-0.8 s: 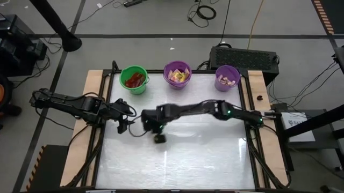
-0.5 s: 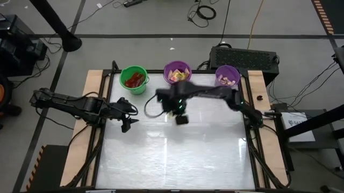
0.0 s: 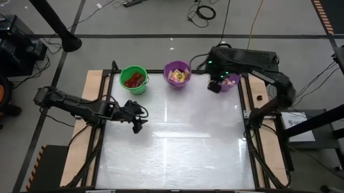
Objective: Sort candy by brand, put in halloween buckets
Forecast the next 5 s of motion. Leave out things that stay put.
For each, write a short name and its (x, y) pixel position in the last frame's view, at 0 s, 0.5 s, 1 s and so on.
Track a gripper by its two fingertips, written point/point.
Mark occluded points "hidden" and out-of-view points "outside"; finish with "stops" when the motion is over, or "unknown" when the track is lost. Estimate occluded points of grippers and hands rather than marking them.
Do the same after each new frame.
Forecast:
robot's left gripper: (144, 113)/(147, 121) (158, 108)/(161, 115) (152, 105)/(155, 112) (146, 102)/(148, 110) (143, 102)/(145, 110) (131, 92)/(131, 101) (134, 96)/(133, 102) (137, 101)/(137, 107) (133, 100)/(132, 106) (135, 104)/(134, 110) (135, 103)/(134, 110)
robot's right gripper: (213, 80)/(213, 80) (229, 79)/(229, 79) (230, 76)/(230, 76) (230, 76)/(233, 73) (225, 78)/(229, 75) (206, 81)/(208, 79) (197, 101)/(197, 99) (202, 107)/(202, 104) (209, 102)/(209, 101) (207, 107)/(207, 107) (209, 112)/(209, 112)

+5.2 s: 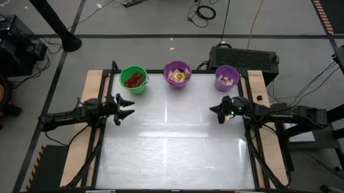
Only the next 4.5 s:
robot's right gripper: (209, 110)/(209, 109) (209, 100)/(209, 100) stops

